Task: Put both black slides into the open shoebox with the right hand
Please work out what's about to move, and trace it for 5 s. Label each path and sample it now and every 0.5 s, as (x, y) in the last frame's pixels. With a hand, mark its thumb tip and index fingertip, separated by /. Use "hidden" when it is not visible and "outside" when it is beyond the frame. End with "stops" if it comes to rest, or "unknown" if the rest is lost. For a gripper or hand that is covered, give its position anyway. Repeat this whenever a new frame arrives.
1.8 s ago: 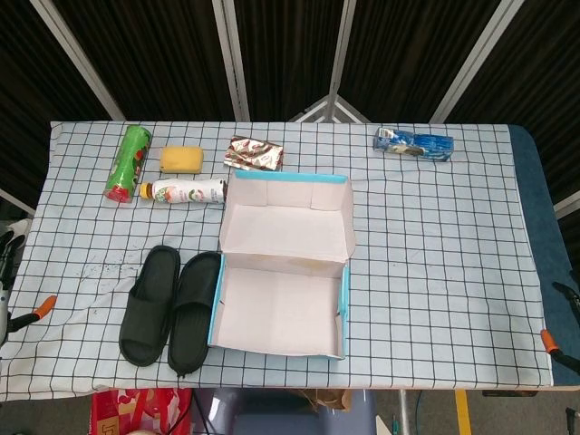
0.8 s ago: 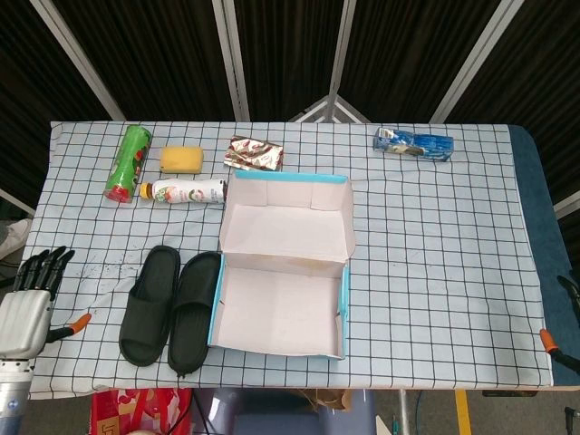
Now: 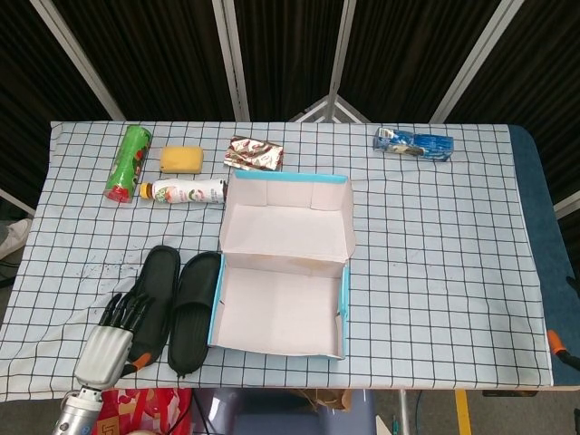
black slide sandal: (150, 306) (150, 306) (150, 306) (150, 306) (150, 306) (149, 305) (124, 277) (162, 231) (249, 237) (280, 258) (277, 264)
left robot hand: (149, 355)/(151, 299) (143, 350)/(146, 295) (138, 345)/(143, 289) (136, 342)/(143, 286) (140, 342)/(146, 295) (138, 341)/(142, 301) (109, 318)/(111, 281) (123, 266)/(150, 247) (197, 252)/(241, 256) (233, 263)/(275, 272) (235, 268)/(274, 276)
right robot hand: (550, 332)/(567, 278) (547, 332)/(563, 278) (544, 333)/(559, 278) (542, 333)/(556, 278) (542, 333)/(556, 278) (541, 333)/(555, 278) (541, 334)/(554, 279) (542, 334)/(557, 280) (548, 334)/(566, 280) stops

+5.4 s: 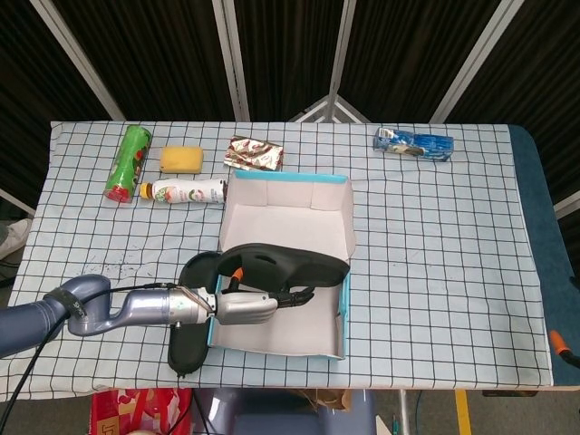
black slide sandal: (281, 267) (276, 273) (276, 267) (277, 274) (277, 277) stops
left robot hand: (241, 269)/(278, 279) (240, 274)/(275, 285) (242, 268)/(276, 280) (244, 275)/(277, 285) (243, 279)/(278, 288) (240, 282)/(279, 291) (240, 281)/(290, 286) (240, 278)/(301, 278) (233, 274)/(293, 274) (224, 288)/(275, 269) (179, 302)/(205, 247)

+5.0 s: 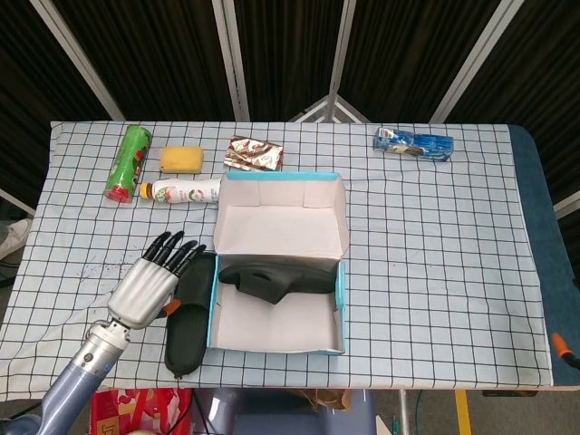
black slide sandal: (190, 314) (190, 314) (190, 314) (190, 314) (191, 314) (191, 314) (189, 316) (175, 309) (170, 269) (218, 232) (295, 276)
left robot hand: (179, 302)/(205, 247) (170, 309)/(188, 250) (168, 312)/(184, 254) (177, 318)/(195, 266) (188, 313)/(202, 266) (186, 312)/(200, 271) (183, 311)/(196, 276) (172, 302)/(185, 266) (167, 269)/(190, 234) (210, 240)/(253, 221) (277, 281)/(327, 282)

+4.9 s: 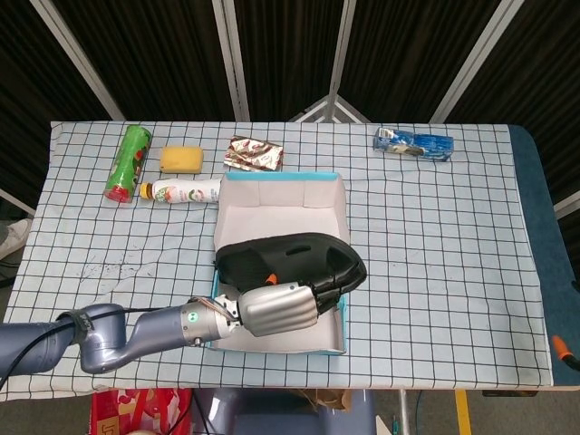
black slide sandal: (292, 271) (298, 293) (294, 310) (290, 319) (282, 323) (274, 325) stops
left robot hand: (274, 275)/(324, 275) (285, 299)/(332, 301) (285, 313)/(329, 317) (282, 322)/(324, 325) (276, 327)/(318, 328) (269, 331)/(313, 328) (267, 329)/(318, 322) (262, 325)/(321, 310) (241, 315)/(300, 293) (169, 299)/(195, 247) (91, 306)/(77, 243)

